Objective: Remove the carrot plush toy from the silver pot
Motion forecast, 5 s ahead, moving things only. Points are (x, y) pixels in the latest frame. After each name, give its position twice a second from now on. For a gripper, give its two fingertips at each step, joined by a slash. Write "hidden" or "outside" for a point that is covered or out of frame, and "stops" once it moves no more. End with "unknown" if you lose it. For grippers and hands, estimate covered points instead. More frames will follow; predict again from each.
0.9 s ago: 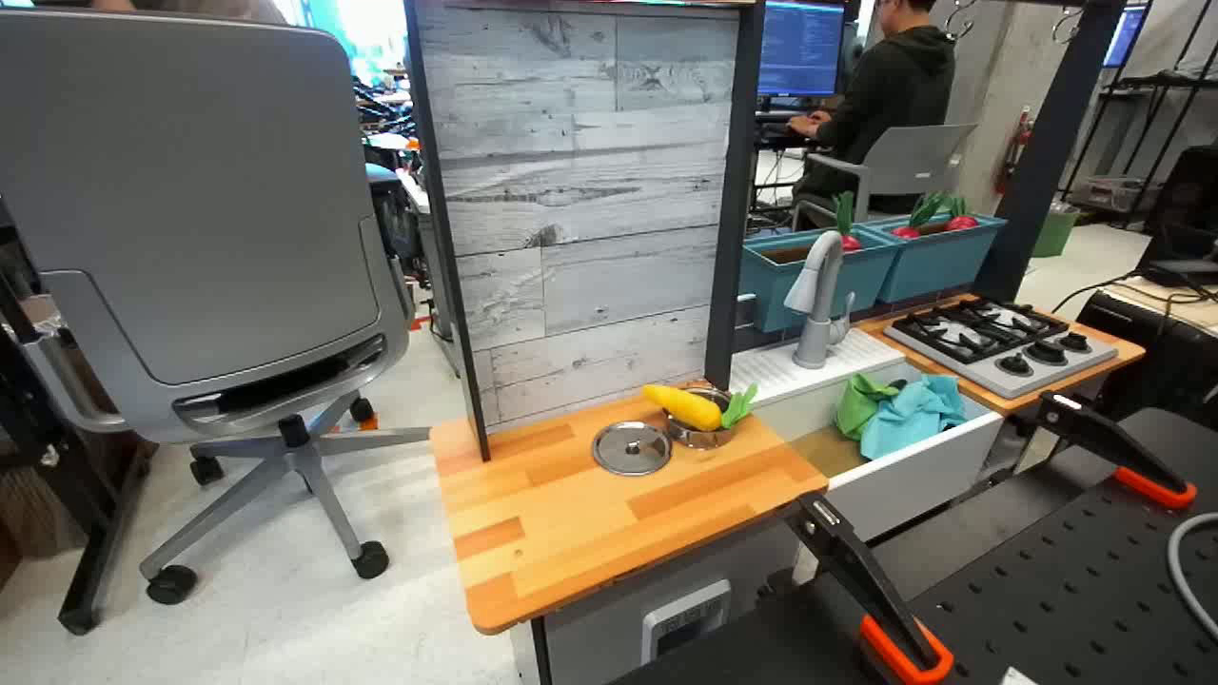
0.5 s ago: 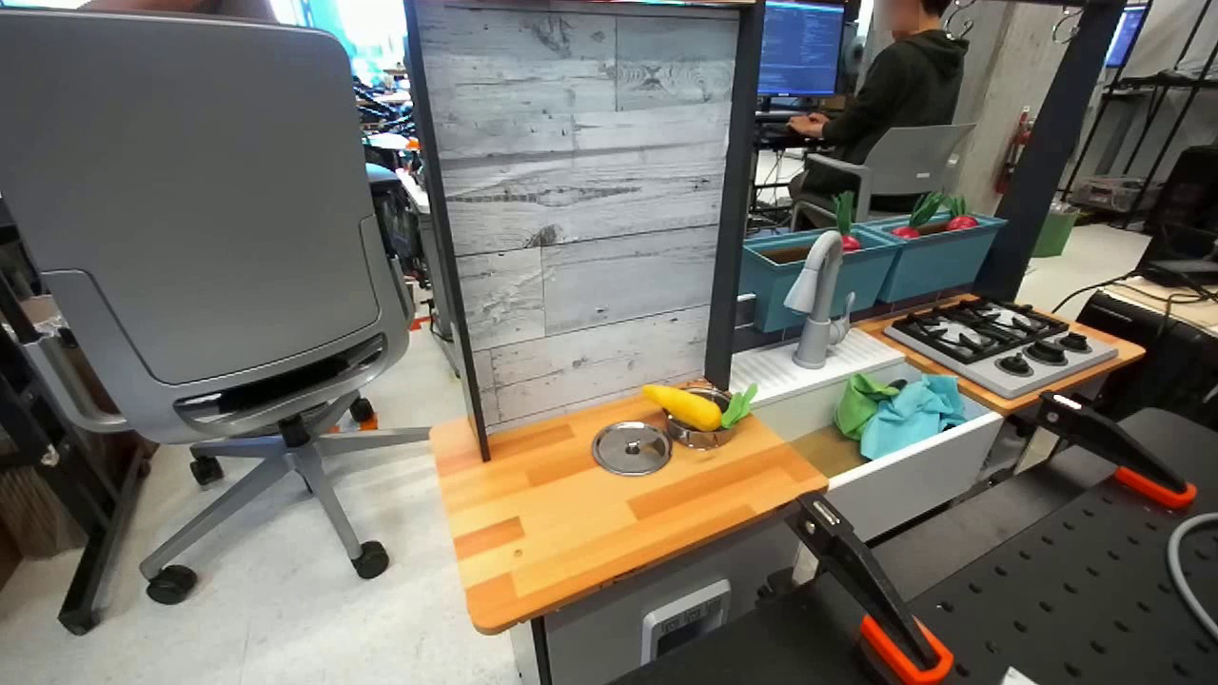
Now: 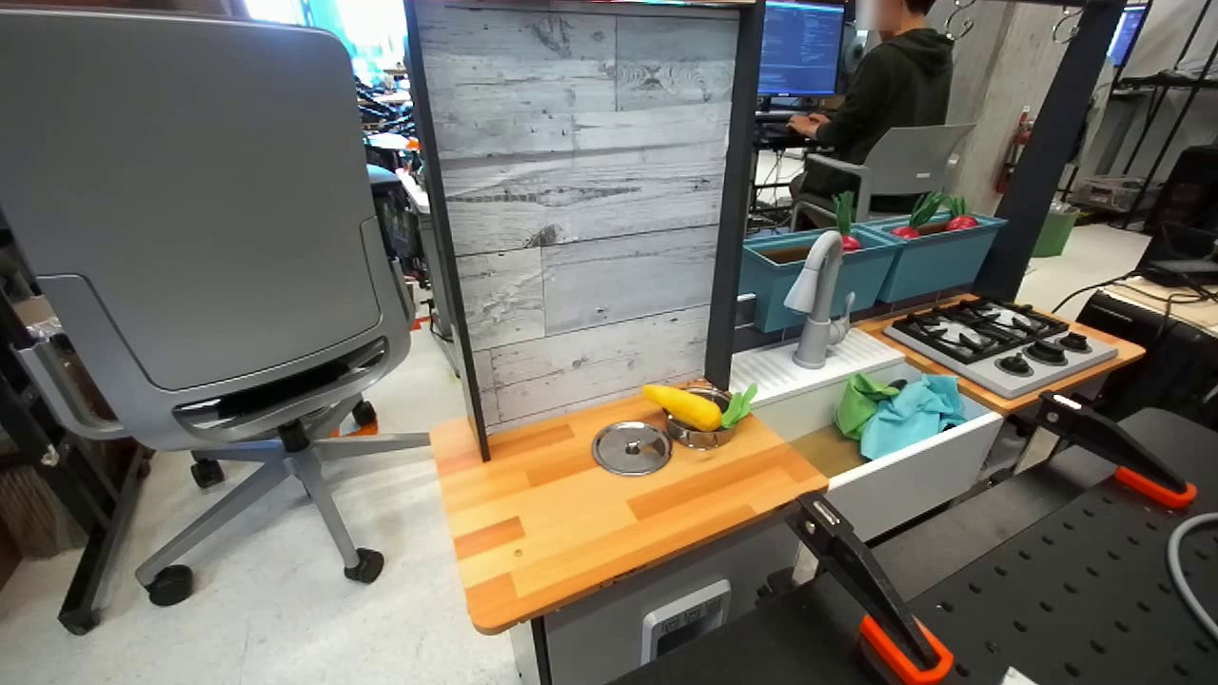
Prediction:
gripper: outside outside (1120, 33)/outside (929, 193)/(879, 180) (840, 295)/(787, 297) (807, 355)/(756, 371) (807, 350)/(756, 365) (799, 366)/(754, 390) (768, 375)/(731, 411) (731, 370)/(694, 405) (715, 384)/(679, 419)

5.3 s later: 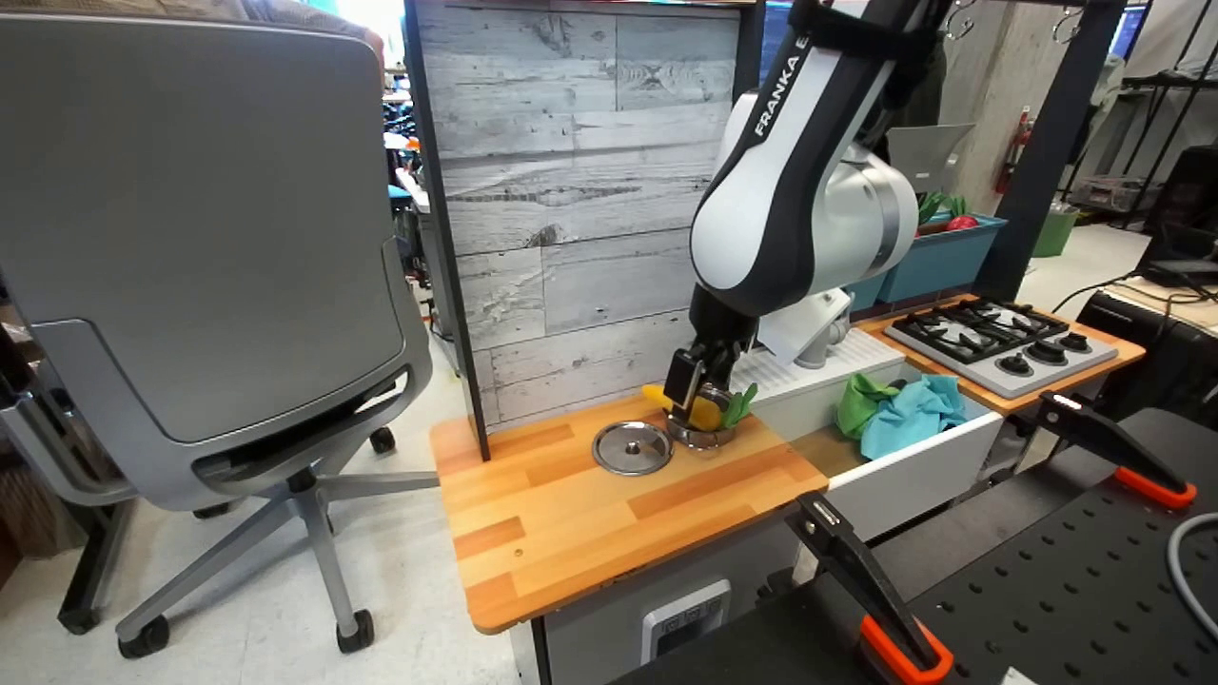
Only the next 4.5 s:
carrot plush toy: (697, 407) (697, 406) (698, 403) (700, 398) (699, 399) (691, 401) (668, 405) (645, 418) (621, 450) (597, 481)
gripper: (718, 381)/(682, 415) (715, 388)/(691, 410) (718, 390)/(693, 412) (715, 393)/(697, 409) (707, 402)/(703, 406) (699, 405)/(696, 409) (674, 399)/(670, 404) (628, 412)/(623, 417) (598, 456)/(593, 462) (592, 468)/(575, 493)

